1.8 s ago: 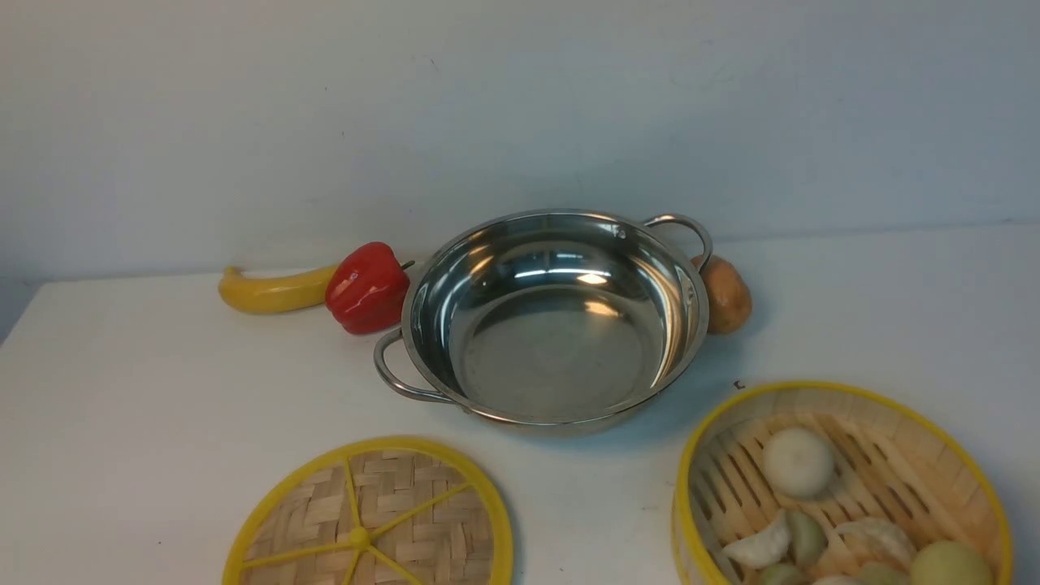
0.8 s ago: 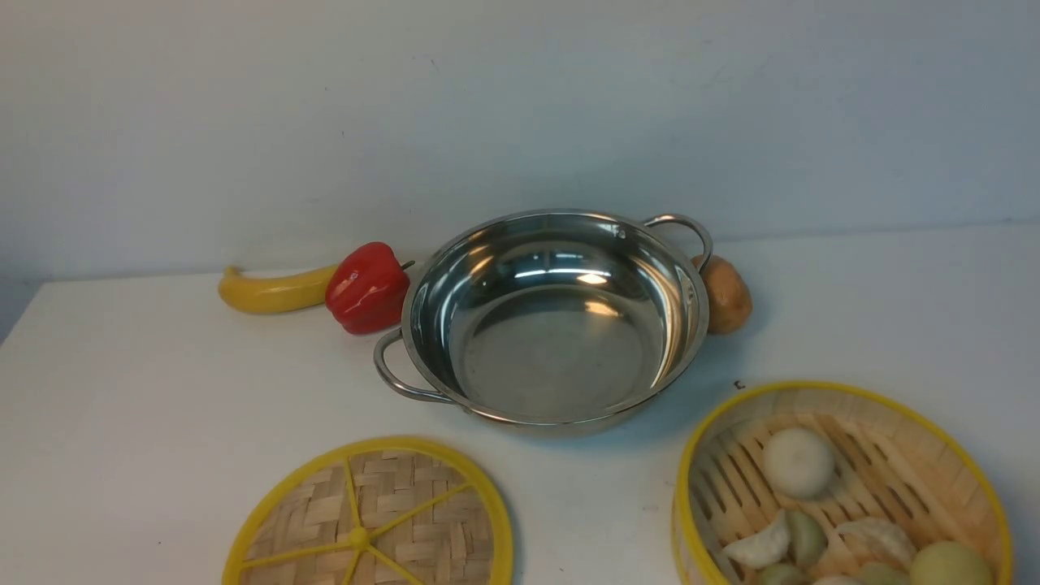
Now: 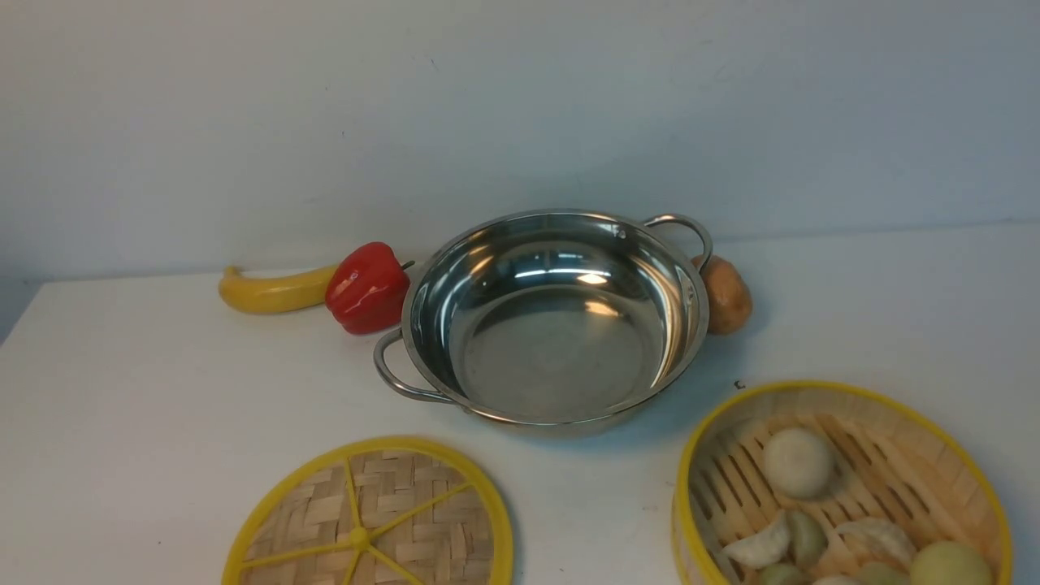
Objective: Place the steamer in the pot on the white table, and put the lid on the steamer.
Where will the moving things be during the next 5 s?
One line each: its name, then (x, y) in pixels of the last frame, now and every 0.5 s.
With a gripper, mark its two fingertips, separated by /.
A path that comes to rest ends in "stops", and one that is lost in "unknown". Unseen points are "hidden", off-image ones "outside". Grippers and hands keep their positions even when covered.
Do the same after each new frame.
bamboo steamer basket with food: (842, 509) (842, 509) (842, 509) (842, 509) (842, 509) (842, 509) (842, 509) (842, 509) (838, 497) (843, 447) (855, 432)
robot's right gripper: outside (984, 202)/(1004, 214) outside (974, 440)/(1025, 427) (932, 455)/(977, 442) (949, 470)/(995, 459) (928, 469)/(971, 462) (928, 484)/(963, 478) (947, 491)/(955, 490) (947, 422)/(953, 420) (966, 406)/(973, 405)

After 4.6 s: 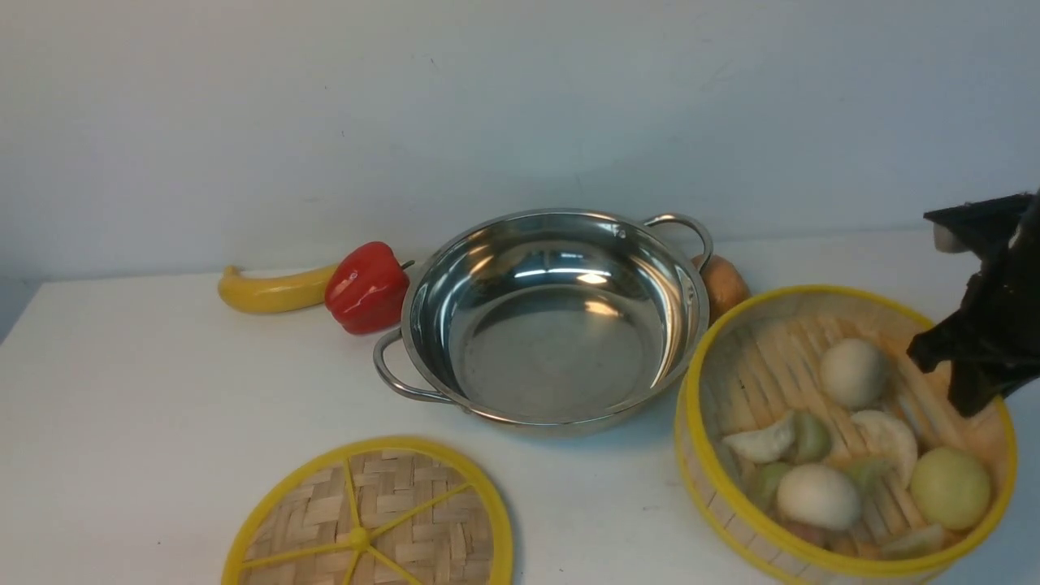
bamboo steamer basket with food: (845, 435) (858, 431) (814, 384) (734, 329) (631, 267) (578, 260) (568, 283) (565, 296) (562, 304) (560, 312) (559, 314)
robot's right gripper: (957, 411)/(964, 409) (974, 403)/(981, 401) (957, 357)/(965, 356) (828, 265)/(834, 263) (735, 235)/(741, 233) (670, 219)/(675, 218) (659, 267)/(664, 265) (658, 274)/(664, 272) (642, 276)/(666, 269) (636, 224)/(666, 215) (753, 15)/(759, 13)

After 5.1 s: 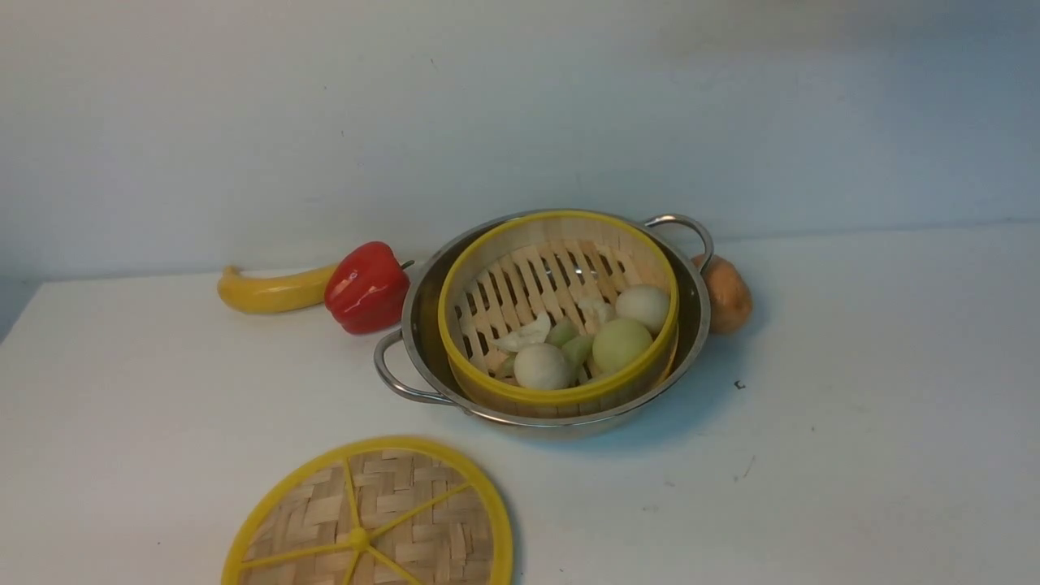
robot's left gripper: outside outside outside outside outside outside outside outside outside/(29, 544) (21, 534)/(42, 515) (190, 505)/(223, 510)
robot's right gripper: outside outside outside (916, 246)/(928, 243) outside outside outside stops

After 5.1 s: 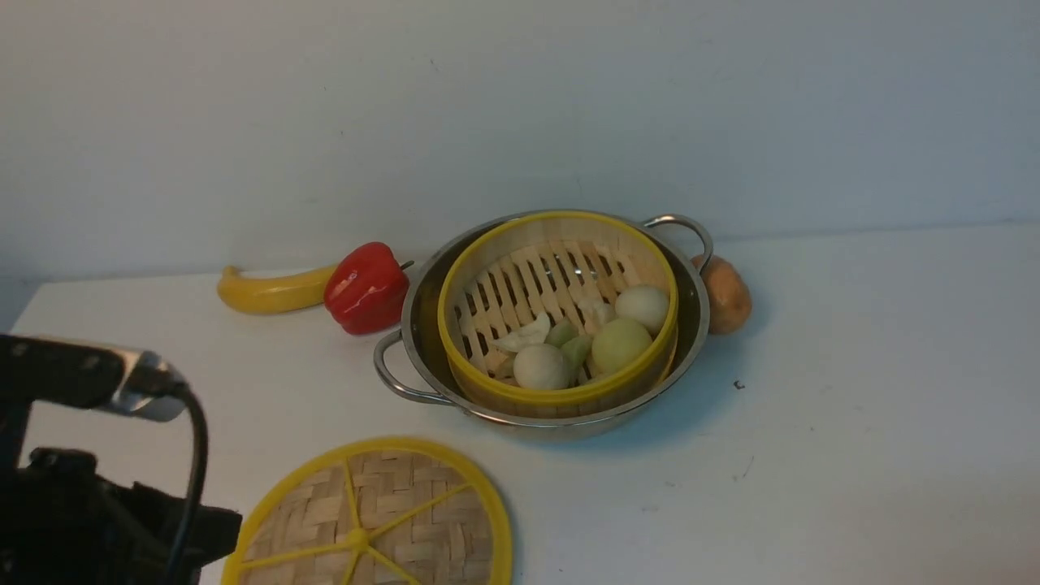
yellow-rimmed woven lid: (367, 544) (367, 544) (367, 544) (367, 544) (358, 487) (346, 408) (358, 327) (510, 250) (542, 273) stops
robot's left gripper: (201, 490)/(233, 497) (263, 451)/(306, 461) (351, 489)/(388, 507) (361, 504)/(395, 518) (366, 514)/(377, 519) (253, 481)/(267, 488) (350, 244)/(363, 251) (522, 194)/(532, 201) (550, 218)/(560, 226) stops

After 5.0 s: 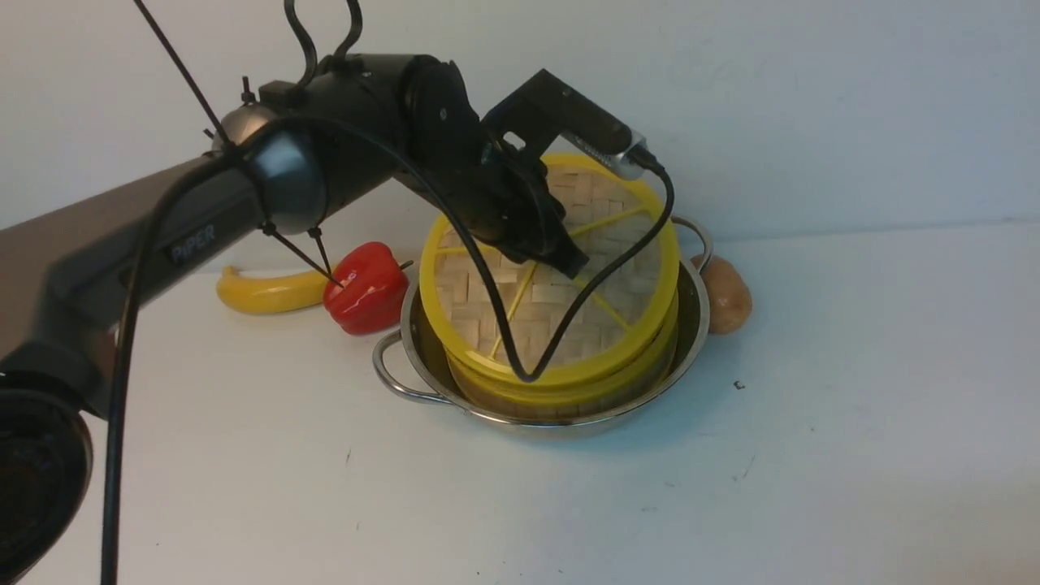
yellow-rimmed woven lid: (549, 271) (552, 296) (557, 289) stops
robot's left gripper: (556, 221)/(566, 229) (564, 250)/(574, 257) (570, 234)/(580, 242) (570, 241)/(579, 249) (568, 238)/(582, 250) (537, 180)/(591, 219) outside/(532, 2) outside (142, 74)/(160, 79) (48, 495)/(72, 495) outside

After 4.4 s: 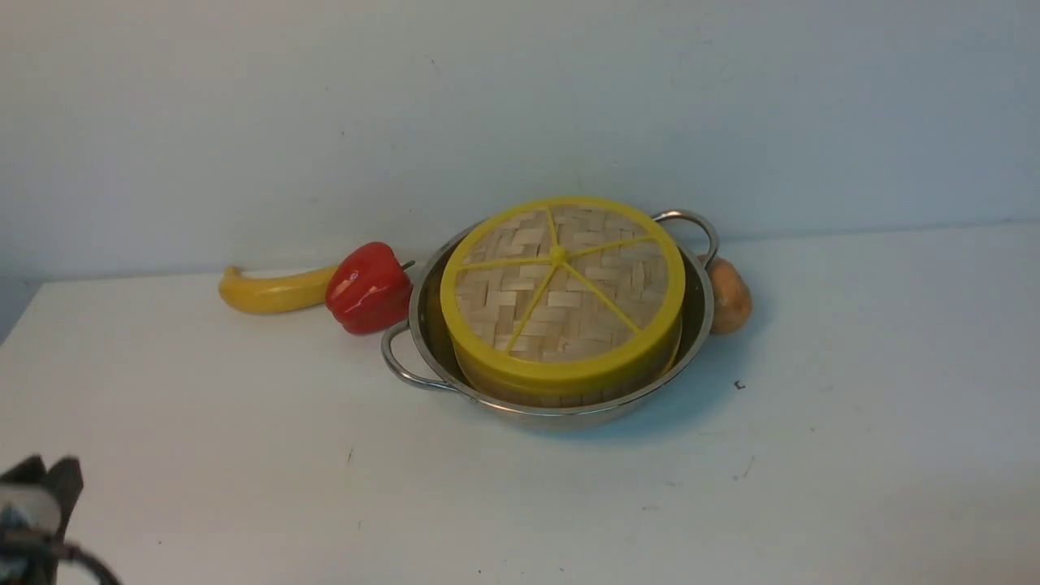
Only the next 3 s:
robot's left gripper: (53, 440)/(76, 440) outside outside outside outside stops

